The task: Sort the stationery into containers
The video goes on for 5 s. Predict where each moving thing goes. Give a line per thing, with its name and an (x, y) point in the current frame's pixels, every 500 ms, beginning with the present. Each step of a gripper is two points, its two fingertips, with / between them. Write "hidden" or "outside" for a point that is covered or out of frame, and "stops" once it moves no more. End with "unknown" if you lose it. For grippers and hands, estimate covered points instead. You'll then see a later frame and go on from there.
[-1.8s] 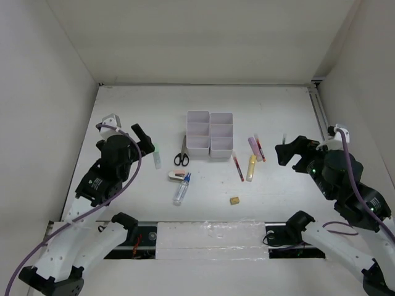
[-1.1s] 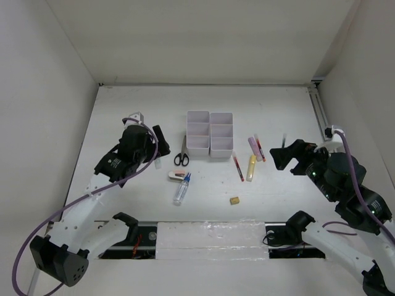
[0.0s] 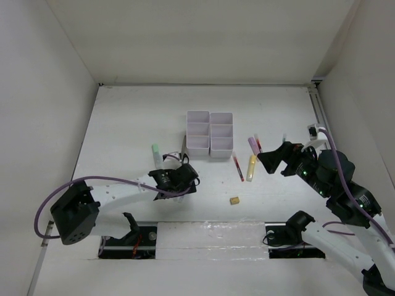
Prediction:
clear glue bottle with blue cap: (181, 189) hidden hidden hidden (226, 168) (226, 167) (224, 154) (221, 136) (226, 110) (224, 108) (221, 112)
robot's left gripper: (170, 191)/(190, 187) (188, 195)/(191, 195) (209, 194)/(215, 195) (217, 172)/(222, 175) (223, 173)/(227, 178) (224, 174)/(228, 178) (222, 169)/(232, 177) (201, 164)/(224, 173) (167, 169)/(189, 168) (164, 172)/(186, 172) (164, 173)/(187, 173)
robot's right gripper: (259, 153)/(277, 152) (258, 154)/(276, 153) (263, 150)/(282, 152) (249, 153)/(261, 149) (227, 157)/(235, 152) (226, 157)/(229, 155) (225, 156)/(227, 155) (220, 128)/(224, 127) (223, 102)/(227, 101) (220, 98)/(224, 97) (221, 105)/(227, 103)

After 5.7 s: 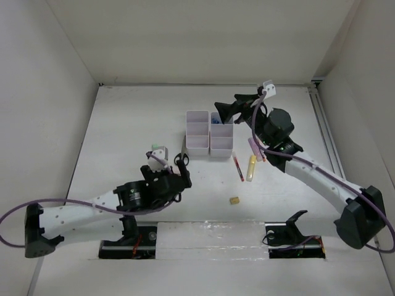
black-handled scissors: (182, 152) (182, 152) (182, 152) (182, 152) (182, 152) (182, 153) (181, 154) (180, 153) (175, 145) (175, 127) (177, 122)
robot's left gripper: (164, 174)/(187, 171) (159, 151)/(181, 145) (161, 152)/(180, 152) (164, 158)/(175, 159) (165, 158)/(175, 159) (168, 161)/(176, 161) (170, 161)/(173, 161) (170, 160)/(171, 160) (166, 152)/(167, 152) (164, 136)/(164, 136) (165, 129)/(166, 129)
robot's right gripper: (216, 102)/(235, 95) (221, 119)/(238, 109) (229, 132)/(244, 120) (229, 136)/(244, 123) (228, 138)/(242, 124) (228, 138)/(242, 124) (230, 138)/(244, 124) (230, 139)/(244, 126) (227, 139)/(241, 126) (223, 132)/(237, 123) (195, 125)/(205, 117)

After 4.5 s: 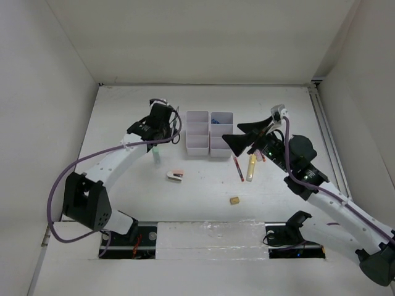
black-handled scissors: (175, 127) (177, 122) (179, 121) (180, 121) (190, 114) (200, 99) (198, 102) (195, 108) (193, 117) (196, 116) (196, 116)
robot's left gripper: (164, 137)/(165, 137) (164, 128)/(165, 128) (169, 131)/(170, 131) (170, 131)/(171, 131) (154, 130)/(177, 130) (151, 130)/(175, 129) (153, 130)/(176, 130) (155, 131)/(178, 131) (156, 131)/(179, 132) (154, 132)/(177, 132) (148, 139)/(171, 136)
robot's right gripper: (223, 134)/(238, 124) (197, 125)/(207, 117) (177, 116)/(188, 111) (175, 113)/(175, 113) (184, 107)/(184, 107) (193, 95)/(193, 95) (191, 97)/(191, 97) (187, 104)/(187, 104) (186, 105)/(187, 102) (189, 111)/(192, 99) (208, 68)/(227, 62)

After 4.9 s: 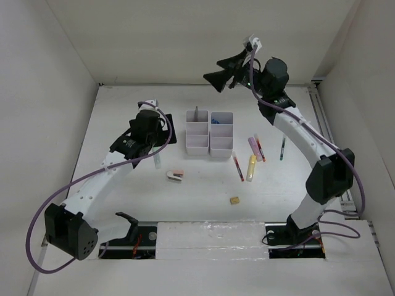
green highlighter: (156, 156) (156, 156) hidden hidden hidden hidden hidden hidden (200, 122) (195, 114) (192, 115)
robot's left gripper: (150, 137)/(173, 134) (148, 150)/(169, 141) (151, 163)/(170, 154) (149, 164)/(162, 157) (155, 160)/(157, 159) (163, 143)/(166, 142) (189, 146)/(191, 147) (189, 146)/(192, 146) (174, 148)/(194, 149) (151, 149)/(172, 153) (154, 153)/(172, 164)
robot's right gripper: (203, 75)/(216, 63) (234, 105)/(255, 105) (243, 128)/(262, 125) (231, 138)/(249, 133) (229, 140)/(247, 134) (223, 132)/(238, 128) (175, 132)/(191, 128) (179, 133)/(183, 132) (186, 116)/(189, 115) (182, 114)/(184, 111) (180, 115)/(181, 112)

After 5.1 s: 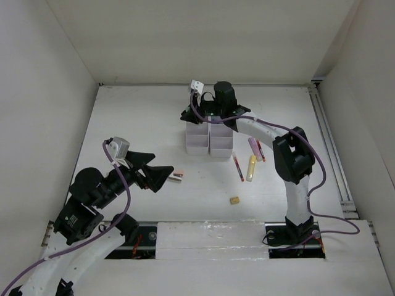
green highlighter: (191, 116) (192, 120) hidden (193, 131) stops
yellow highlighter: (251, 168) (251, 168) (251, 168) (251, 168) hidden hidden (251, 168) (251, 168) (253, 163) (256, 157) (253, 148)
robot's left gripper: (155, 154)/(174, 166) (156, 158)/(172, 174) (155, 158)/(171, 175) (154, 157)/(170, 173) (171, 145)/(191, 147) (244, 159)/(269, 165) (249, 162)/(270, 167) (245, 167)/(262, 172) (248, 170)/(253, 171) (247, 174)/(249, 175) (249, 154)/(252, 155)
robot's right gripper: (180, 118)/(181, 115) (182, 123)/(183, 119) (182, 125)/(184, 117) (183, 121)/(190, 103) (254, 95)/(278, 100) (323, 108)/(344, 123) (325, 121)/(346, 133) (308, 125)/(329, 133) (306, 124)/(327, 132) (296, 123)/(315, 131) (264, 120)/(282, 123)

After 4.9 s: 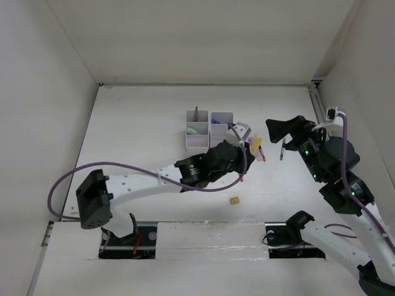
yellow highlighter: (254, 149) (249, 142) (243, 138) (224, 128) (201, 120) (192, 122) (192, 127) (193, 132) (193, 133) (193, 133) hidden
robot's left gripper: (250, 155)/(253, 156) (245, 147)/(248, 148) (244, 145)/(247, 148) (193, 150)/(218, 154) (139, 162)/(163, 157) (143, 163)/(167, 161) (144, 163)/(167, 163) (143, 163)/(165, 163) (147, 163)/(170, 164) (187, 162)/(212, 163) (203, 151)/(228, 152)
robot's right gripper: (268, 119)/(286, 123) (242, 132)/(257, 130) (241, 133)/(244, 133) (219, 116)/(222, 115) (188, 117)/(190, 114) (183, 120)/(184, 116) (184, 122)/(186, 118) (188, 129)/(192, 120) (211, 109)/(225, 97) (248, 123)/(267, 123) (248, 145)/(264, 148)

